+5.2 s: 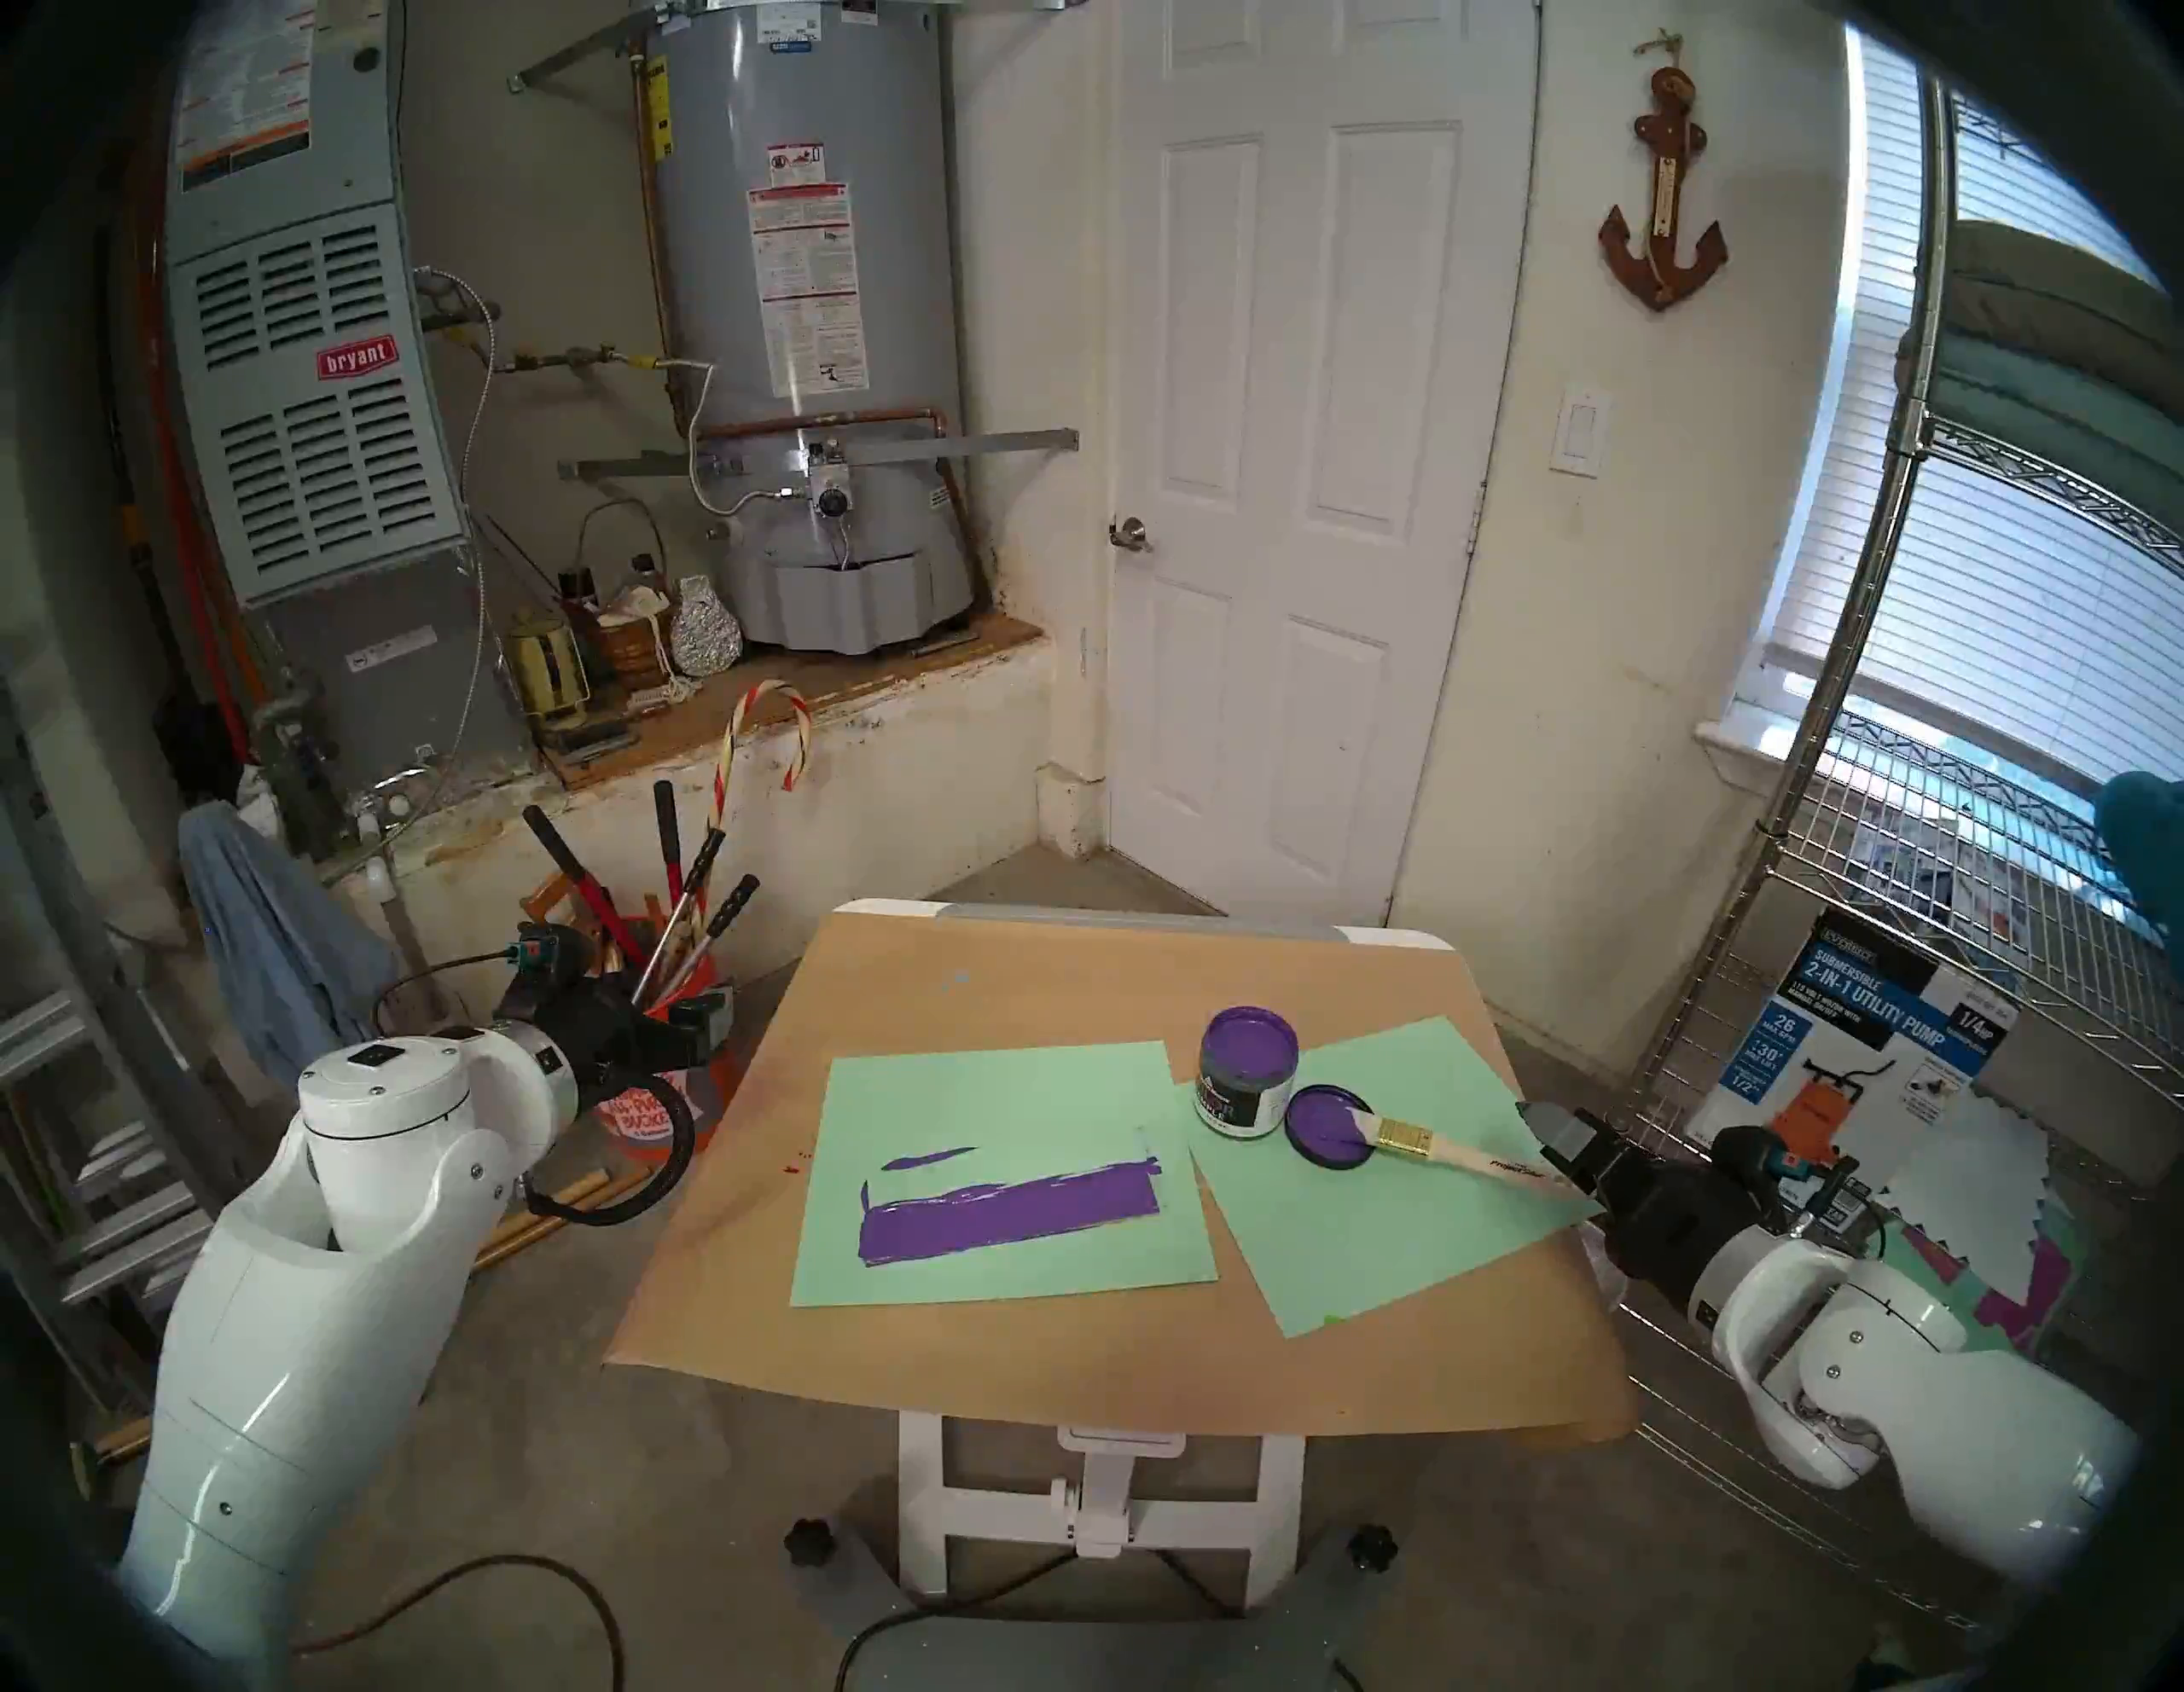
robot's right gripper: (1570, 1156)/(1519, 1105) (1599, 1157)/(1548, 1106) (1650, 1047)/(1587, 1014) (1557, 952)/(1482, 939) (1508, 883)/(1416, 883) (1492, 861)/(1389, 865) (1470, 848)/(1361, 851) (1469, 821)/(1356, 818) (1501, 776)/(1387, 765) (1504, 765)/(1390, 753) unknown

